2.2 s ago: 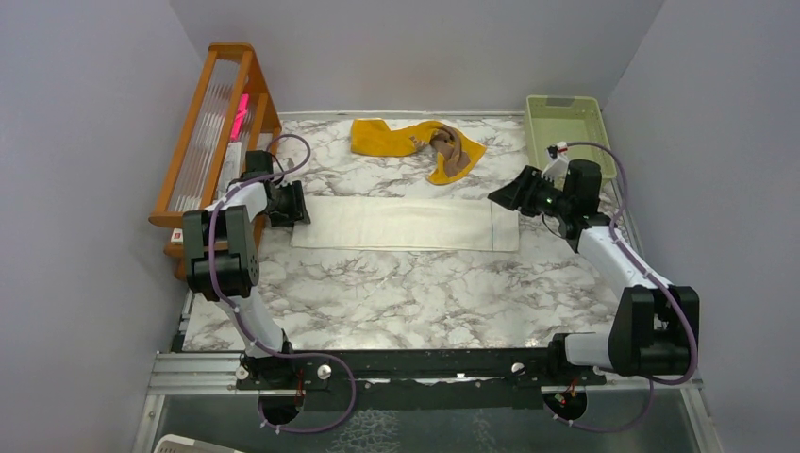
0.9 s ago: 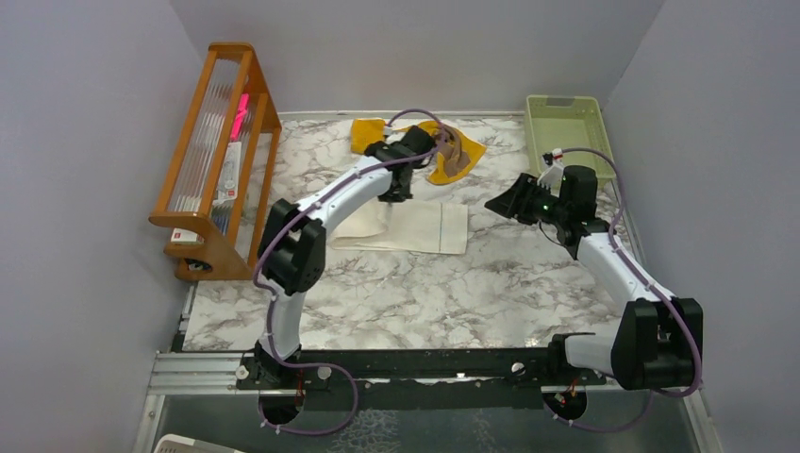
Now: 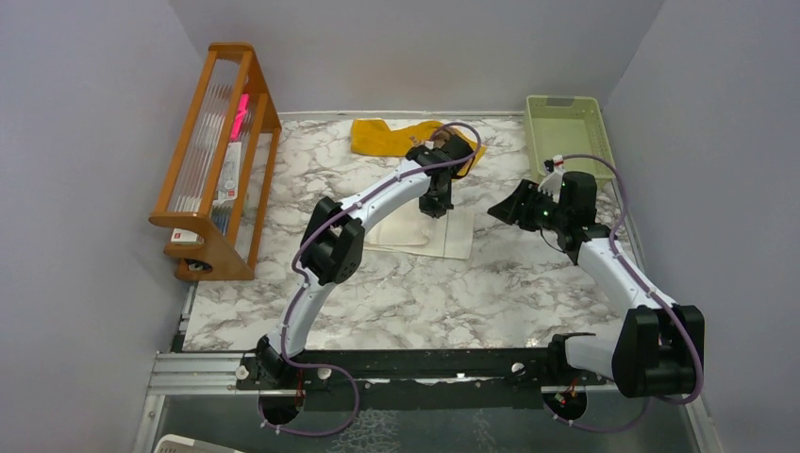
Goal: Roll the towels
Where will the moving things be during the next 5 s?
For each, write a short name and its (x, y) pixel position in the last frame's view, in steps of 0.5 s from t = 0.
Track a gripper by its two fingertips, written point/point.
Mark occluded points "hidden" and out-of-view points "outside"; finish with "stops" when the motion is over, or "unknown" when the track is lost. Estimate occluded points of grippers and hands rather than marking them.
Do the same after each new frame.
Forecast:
white towel: (416, 228) (421, 228) (428, 230) stops
robot's left gripper: (435, 216)/(436, 216) (444, 213)/(445, 213) (460, 210)/(460, 210) (468, 227)/(469, 227) (457, 227)/(483, 224) (388, 188)/(394, 187) (378, 223)/(380, 223) (408, 265)/(411, 263) (372, 215)/(400, 205) (341, 243)/(369, 235) (334, 251)/(362, 243)
robot's right gripper: (490, 210)/(503, 214) (491, 210)/(503, 214) (490, 216)/(502, 220) (491, 217)/(504, 222) (495, 218)/(509, 223) (443, 220)/(448, 221) (458, 224)/(464, 226) (428, 183)/(437, 184) (421, 191)/(441, 172) (412, 282)/(416, 247) (406, 275)/(407, 253)

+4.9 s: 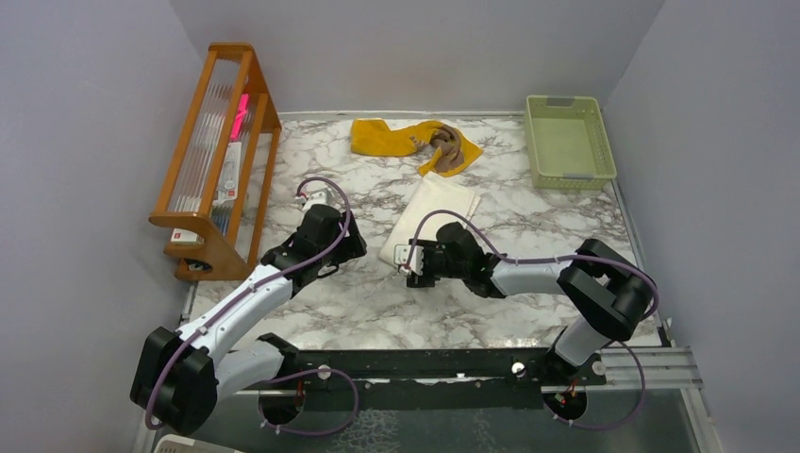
white towel: (430, 225) (431, 226) (429, 234) (418, 247) (417, 252) (416, 254) (416, 254) (416, 254) (419, 252) stops
robot's left gripper: (335, 251)/(363, 243) (332, 251)/(361, 243) (332, 251)/(360, 245) (343, 250)/(370, 245) (355, 247)/(381, 244) (369, 254)/(392, 252) (386, 264)/(404, 262) (391, 272)/(409, 269) (399, 278)/(399, 278) stops
robot's right gripper: (405, 274)/(407, 252) (406, 277)/(405, 262) (405, 277)/(405, 275) (399, 284)/(400, 283) (400, 288)/(400, 288) (404, 285)/(405, 285) (406, 284)/(407, 285) (407, 284)/(407, 284) (401, 273)/(410, 279) (403, 265)/(412, 246) (409, 290)/(409, 288)

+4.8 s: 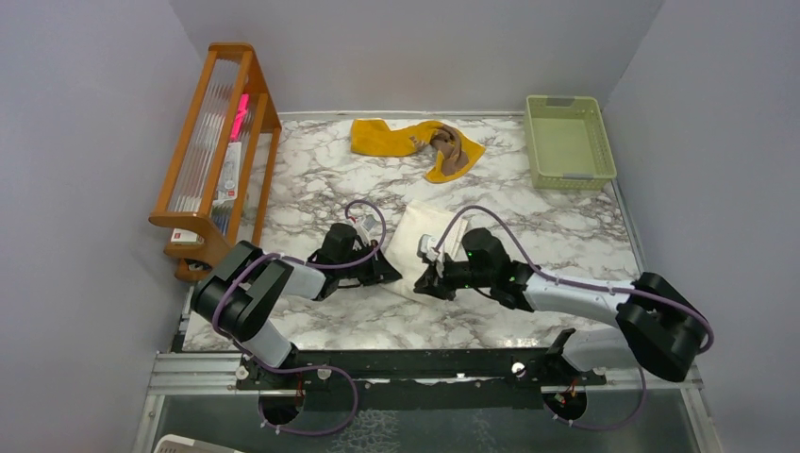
robot's left gripper: (400, 276)/(400, 276) (400, 277)/(400, 277) (400, 276)/(400, 276) (400, 276)/(401, 276) (402, 275)/(402, 275) (402, 275)/(402, 275) (400, 271)/(401, 271) (377, 225)/(378, 225) (373, 234)/(373, 234) (377, 245)/(377, 245) (389, 261)/(389, 261)
robot's right gripper: (414, 289)/(414, 285) (412, 295)/(412, 292) (422, 296)/(425, 281) (421, 302)/(423, 281) (411, 308)/(412, 284) (420, 308)/(420, 287) (414, 292)/(414, 290) (418, 284)/(418, 282) (411, 276)/(412, 275) (413, 291)/(414, 291) (416, 292)/(416, 293)

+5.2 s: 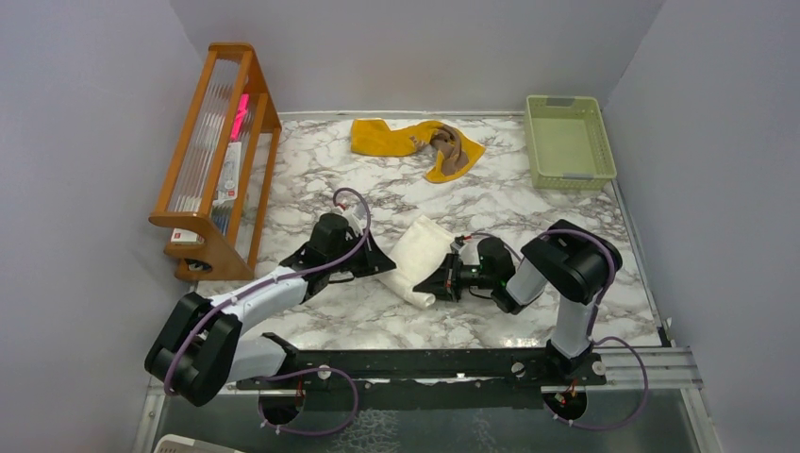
robot's left gripper: (395, 265)/(395, 265) (400, 275)/(400, 275) (405, 272)/(405, 272) (405, 271)/(405, 271) (405, 272)/(406, 272) (406, 271)/(406, 271) (401, 267)/(402, 267) (370, 228)/(377, 227) (377, 254)/(384, 253) (394, 254)/(399, 253) (392, 260)/(397, 258)
robot's right gripper: (415, 289)/(415, 291) (415, 286)/(415, 287) (409, 259)/(426, 275) (417, 276)/(434, 245) (421, 314)/(421, 284) (420, 307)/(421, 291) (419, 294)/(420, 291) (420, 283)/(421, 282) (417, 285)/(419, 285) (413, 288)/(414, 288) (411, 268)/(426, 268)

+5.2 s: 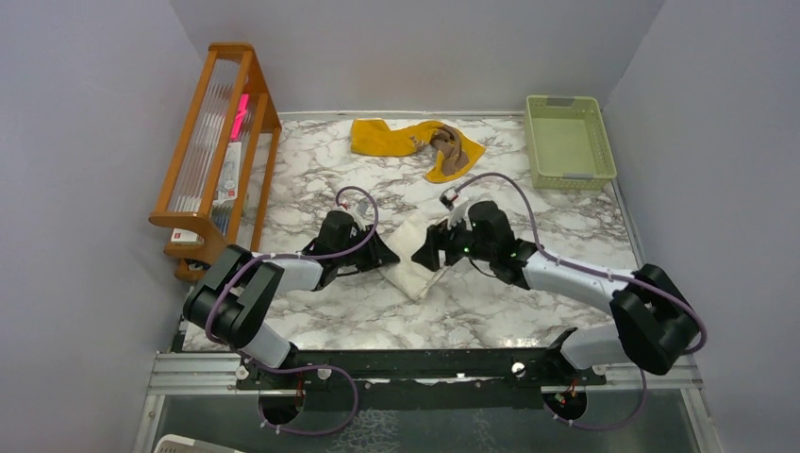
white towel: (416, 258) (419, 257) (407, 252) (397, 254) (395, 262) (396, 267) (398, 266) (400, 266) (397, 266) (389, 269) (380, 282)
robot's left gripper: (393, 259)/(398, 258) (394, 259)/(398, 257) (379, 259)/(384, 257) (360, 243)/(368, 240) (364, 247)/(371, 244) (376, 258)/(383, 256) (379, 261)/(385, 259) (376, 261)/(383, 258) (373, 262)/(379, 259) (351, 265)/(359, 263) (372, 243)/(377, 242)
robot's right gripper: (412, 257)/(429, 245) (402, 295)/(412, 274) (401, 280)/(403, 277) (396, 289)/(398, 287) (398, 286)/(399, 286) (404, 290)/(405, 291) (402, 273)/(411, 275) (391, 278)/(402, 253) (395, 300)/(401, 279) (395, 288)/(397, 283) (393, 306)/(394, 301)

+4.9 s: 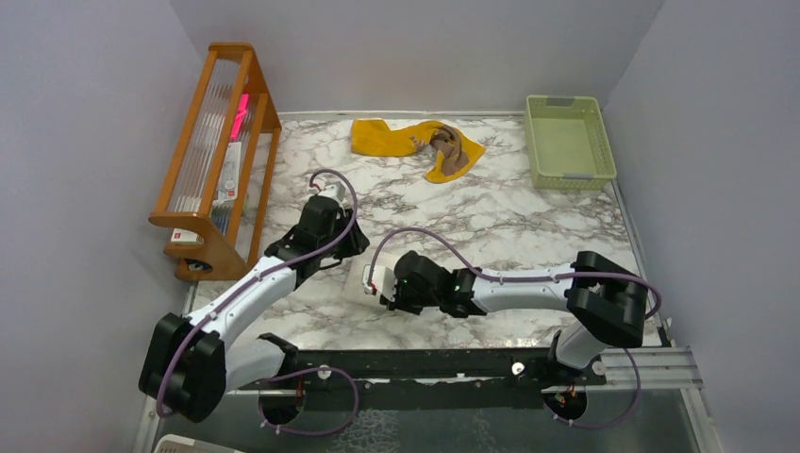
robot's left gripper: (359, 243)/(368, 242) (386, 270)/(387, 270) (377, 279)/(377, 279) (366, 294)/(366, 294) (363, 287)/(363, 287) (368, 280)/(368, 280) (368, 270)/(368, 270) (350, 241)/(350, 241) (354, 225)/(356, 225) (368, 266)/(369, 265) (362, 268)/(363, 267)
robot's right gripper: (391, 303)/(392, 298) (395, 307)/(395, 301) (396, 306)/(396, 300) (398, 302)/(399, 297) (390, 306)/(390, 301) (395, 291)/(395, 286) (381, 308)/(380, 304) (381, 301)/(381, 298) (384, 293)/(385, 291) (386, 287)/(388, 287) (389, 256)/(400, 248)

